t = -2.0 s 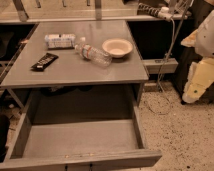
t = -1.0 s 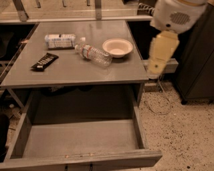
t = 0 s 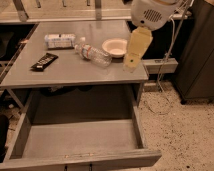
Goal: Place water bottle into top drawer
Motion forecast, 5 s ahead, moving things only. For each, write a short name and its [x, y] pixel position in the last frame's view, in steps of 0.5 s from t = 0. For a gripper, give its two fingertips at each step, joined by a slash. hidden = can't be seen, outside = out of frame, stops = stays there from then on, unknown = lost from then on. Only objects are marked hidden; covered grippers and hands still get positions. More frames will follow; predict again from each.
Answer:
robot gripper: [128, 70]/[133, 21] [110, 61]/[116, 19] [104, 58]/[111, 18] [93, 60]/[99, 24] [84, 60]/[91, 28] [81, 60]/[89, 32] [81, 63]/[89, 36] [83, 66]/[90, 40] [84, 68]/[91, 43] [84, 70]/[92, 45] [86, 72]/[93, 46]

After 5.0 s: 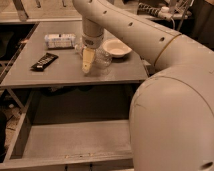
clear water bottle with red-striped label: [94, 54] [93, 56] [92, 57] [91, 56] [93, 56] [99, 58] [104, 59] [107, 61] [112, 71] [111, 74] [107, 90]
robot gripper: [86, 72]/[93, 46] [88, 69]/[93, 51] [89, 67]/[93, 54] [90, 65]/[93, 56] [93, 65]/[95, 57] [97, 67]/[100, 59] [102, 69]/[105, 60] [105, 71]/[108, 62] [109, 83]/[112, 73] [108, 86]/[112, 76] [104, 101]/[107, 91]

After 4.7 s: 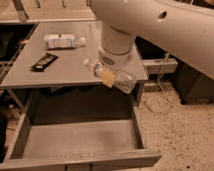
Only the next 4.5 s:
clear water bottle with red-striped label: [111, 75] [105, 97] [101, 108] [98, 115] [92, 123] [86, 127] [81, 131] [77, 134] [75, 134] [75, 135]
robot gripper: [108, 87]/[111, 77] [101, 108]/[105, 98] [97, 120]/[101, 110] [93, 126]/[97, 117] [88, 133]/[92, 125] [82, 137]/[86, 129] [76, 140]/[80, 132] [72, 142]/[76, 135] [71, 143]/[76, 135] [70, 144]/[76, 134]

